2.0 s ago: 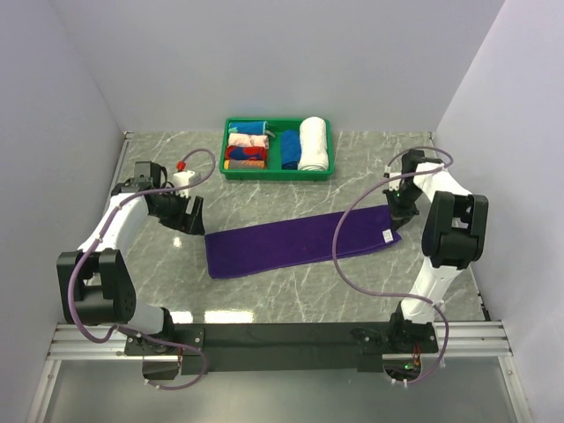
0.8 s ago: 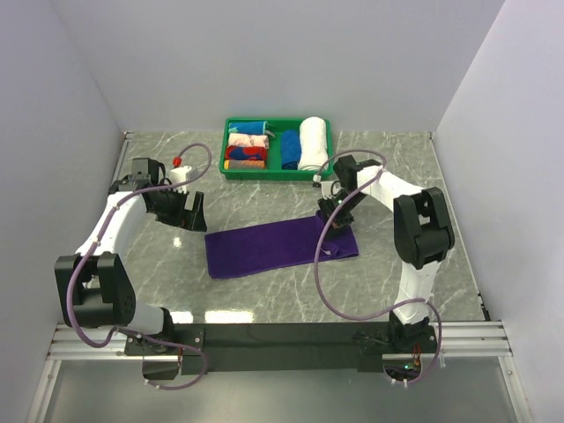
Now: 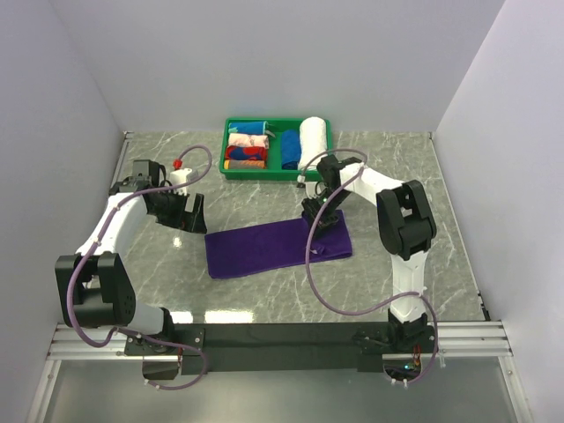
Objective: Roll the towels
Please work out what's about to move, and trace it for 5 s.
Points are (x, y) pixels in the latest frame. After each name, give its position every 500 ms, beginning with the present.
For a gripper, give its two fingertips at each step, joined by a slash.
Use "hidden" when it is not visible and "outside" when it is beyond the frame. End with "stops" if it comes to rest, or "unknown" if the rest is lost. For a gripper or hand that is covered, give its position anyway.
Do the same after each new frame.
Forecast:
robot's left gripper: (183, 224)/(206, 230) (198, 226)/(218, 237) (209, 228)/(228, 236) (221, 237)/(233, 243) (226, 251)/(228, 252) (232, 219)/(236, 221) (229, 213)/(235, 215) (235, 221)/(236, 222) (259, 209)/(262, 210) (262, 204)/(270, 208) (219, 177)/(233, 187)
robot's right gripper: (310, 241)/(313, 240) (327, 223)/(330, 222) (318, 248)/(318, 248) (312, 253)/(315, 252) (333, 232)/(336, 231) (318, 277)/(320, 276) (321, 265)/(323, 264) (318, 278)/(319, 277) (303, 296)/(305, 295) (299, 297)/(301, 295) (295, 282)/(298, 279)

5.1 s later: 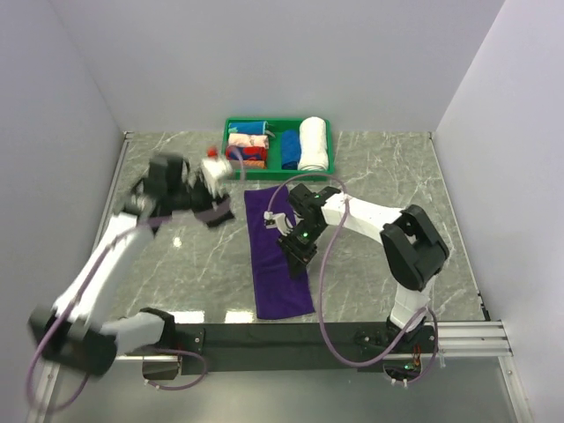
robot's left gripper: (224, 202)/(236, 218) (257, 307)/(254, 323) (279, 311)/(276, 324) (280, 316)/(279, 320) (277, 320)/(277, 320) (282, 300)/(282, 300) (272, 273)/(272, 273) (273, 263)/(273, 266) (268, 240)/(271, 258) (249, 256)/(251, 281) (267, 274)/(265, 296)
robot's right gripper: (291, 278)/(294, 276) (292, 284)/(292, 284) (292, 283)/(292, 282) (295, 279)/(295, 278) (296, 275)/(296, 274) (296, 269)/(297, 269) (300, 252)/(304, 250) (302, 251)/(306, 250) (310, 235)/(314, 233) (289, 250)/(292, 247) (280, 266)/(283, 264)

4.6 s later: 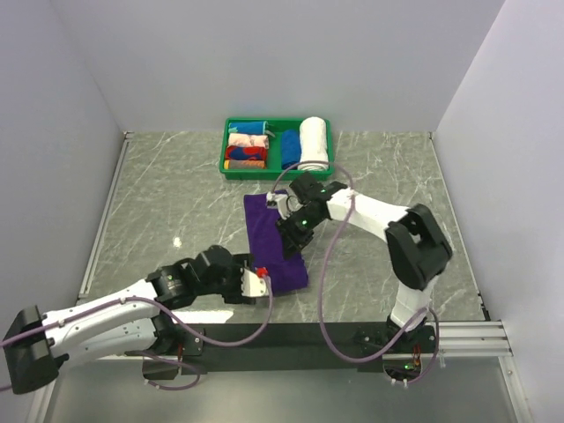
robot's left gripper: (251, 263)/(252, 288) (269, 274)/(267, 295) (269, 286)/(268, 287) (266, 293)/(266, 294) (267, 293)/(267, 294) (268, 292)/(268, 293) (268, 292)/(268, 292) (267, 290)/(267, 291) (263, 286)/(264, 287) (251, 272)/(253, 273) (217, 243)/(220, 245)
robot's right gripper: (285, 258)/(288, 255) (279, 266)/(282, 264) (280, 246)/(295, 236) (323, 179)/(345, 162) (336, 242)/(351, 213) (319, 298)/(316, 267) (289, 303)/(284, 275) (282, 297)/(280, 280) (278, 290)/(278, 290) (276, 286)/(276, 285) (281, 288)/(281, 287)

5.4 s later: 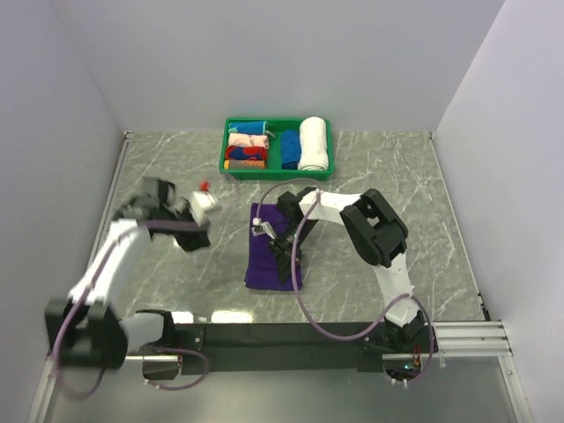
purple towel: (274, 248) (274, 248) (274, 248) (271, 249) (262, 251) (255, 252) stops
robot's left gripper: (205, 234)/(210, 245) (254, 269)/(251, 293) (267, 277)/(266, 289) (265, 286)/(265, 286) (246, 293)/(246, 293) (246, 293)/(246, 293) (247, 285)/(247, 285) (248, 281)/(248, 281) (247, 279)/(247, 279) (245, 275)/(246, 275) (216, 231)/(219, 233)
robot's right gripper: (281, 282)/(281, 282) (281, 280)/(281, 280) (280, 280)/(281, 280) (277, 280)/(279, 280) (257, 285)/(258, 285) (273, 242)/(282, 236) (320, 229)/(329, 218) (307, 272)/(310, 253) (255, 290)/(255, 270) (257, 280)/(257, 280) (256, 282)/(256, 281)

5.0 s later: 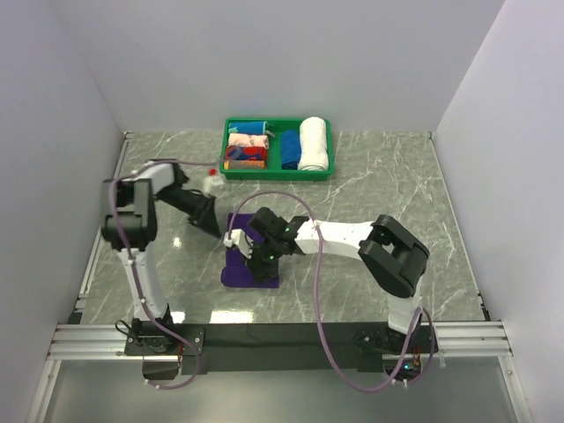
robot's left gripper: (220, 235)/(222, 236) (207, 240)/(210, 252) (240, 272)/(238, 291) (243, 282)/(243, 282) (242, 274)/(242, 274) (243, 270)/(244, 270) (242, 270)/(242, 271) (234, 254)/(236, 257) (193, 217)/(200, 230) (231, 261)/(229, 284) (242, 262)/(240, 278)
robot's right gripper: (256, 282)/(256, 281) (252, 285)/(252, 284) (252, 288)/(252, 288) (255, 278)/(260, 276) (298, 223)/(307, 216) (278, 276)/(281, 259) (252, 281)/(251, 270) (252, 274)/(252, 271) (251, 269)/(252, 268) stops

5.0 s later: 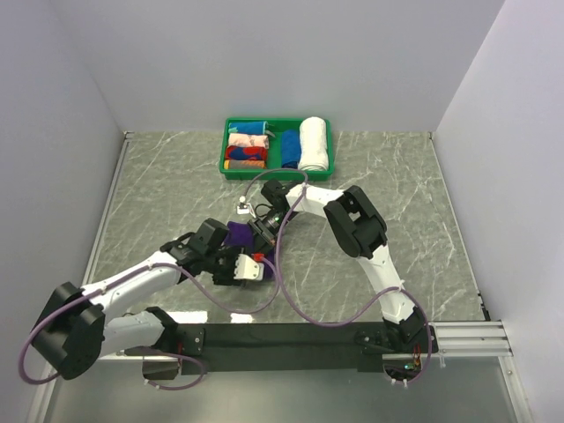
purple towel: (248, 252) (249, 251) (250, 250) (250, 250) (249, 253) (247, 255) (245, 256) (237, 261) (239, 261) (241, 264) (245, 264)
robot's left gripper: (242, 261)/(240, 279) (245, 266)/(244, 271) (249, 261)/(249, 265) (250, 261)/(250, 261) (249, 262)/(250, 262) (247, 265)/(248, 265) (239, 252)/(241, 254) (178, 206)/(182, 209) (199, 249)/(202, 270) (233, 255)/(231, 278) (239, 268)/(238, 274)
robot's right gripper: (253, 265)/(254, 265) (263, 249)/(270, 244) (332, 224)/(341, 213) (296, 248)/(301, 232) (260, 277)/(259, 257) (256, 270)/(254, 252) (253, 265)/(253, 264) (242, 273)/(243, 271) (244, 270)/(246, 270) (248, 274)/(250, 275) (250, 271)/(254, 272)

